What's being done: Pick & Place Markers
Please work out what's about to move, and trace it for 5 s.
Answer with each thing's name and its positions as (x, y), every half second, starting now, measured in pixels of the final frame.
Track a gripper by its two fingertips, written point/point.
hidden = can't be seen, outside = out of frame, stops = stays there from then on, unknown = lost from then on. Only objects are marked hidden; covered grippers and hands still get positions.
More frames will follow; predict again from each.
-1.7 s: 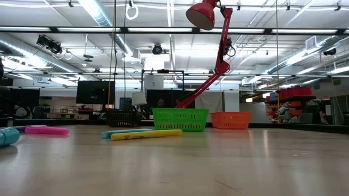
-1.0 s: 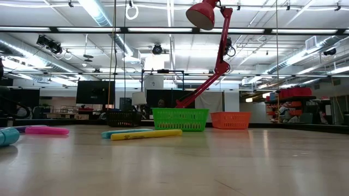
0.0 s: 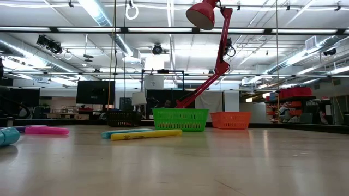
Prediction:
dark magenta marker: hidden hidden hidden hidden hidden hidden (118, 62) (122, 75) (124, 91) (127, 104) (129, 109)
robot's left gripper: outside outside outside outside (113, 22)/(114, 20) (117, 50)/(118, 49) (122, 65)/(123, 64) (124, 75)/(125, 74) (122, 95)/(123, 94) (127, 107)/(129, 107) (126, 109)/(130, 108)

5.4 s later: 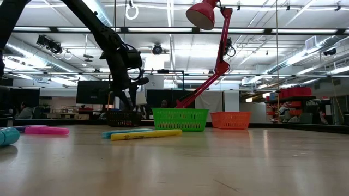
robot's left gripper: (131, 108)/(135, 107) (134, 104)/(143, 99) (142, 77)/(150, 67) (146, 40)/(149, 26) outside outside outside outside outside (106, 24)/(104, 16) (80, 62)/(72, 60)

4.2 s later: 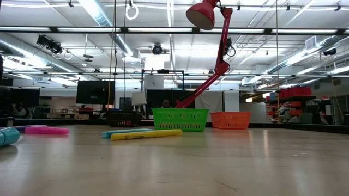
bright pink marker: (47, 131) (47, 131) (47, 131) (47, 131) (47, 131) (47, 131) (47, 131) (68, 114) (111, 78) (152, 33) (170, 2)
robot's left gripper: outside (95, 43)/(91, 38) (71, 69)/(63, 66) (68, 92)/(57, 90) (58, 121)/(43, 121) (54, 138)/(37, 141) (45, 139)/(40, 140) (70, 118)/(67, 117) (113, 81)/(111, 80) (158, 35)/(158, 34) outside

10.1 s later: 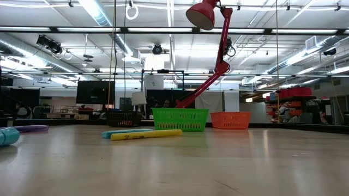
bright pink marker: hidden hidden hidden hidden (263, 14) (267, 21) (253, 41) (244, 74) (233, 90) (228, 98) (225, 104)
robot's right gripper: outside outside outside outside (262, 17)/(264, 18) (277, 22)/(278, 23) (256, 46)/(258, 46) (244, 80)/(246, 80) (233, 95)/(234, 96) (226, 105)/(227, 105) (224, 111)/(225, 111)

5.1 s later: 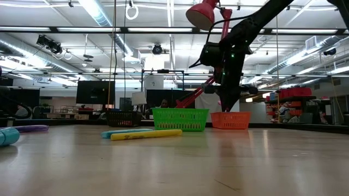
robot's left gripper: outside outside outside outside outside outside outside (73, 14)/outside (8, 16)/(34, 7) outside/(24, 46) outside/(19, 90)
robot's right gripper: (224, 111)/(225, 111) (219, 111)/(228, 112) (216, 99)/(224, 100) (225, 79)/(233, 81) (216, 44)/(223, 50) outside outside outside outside stops

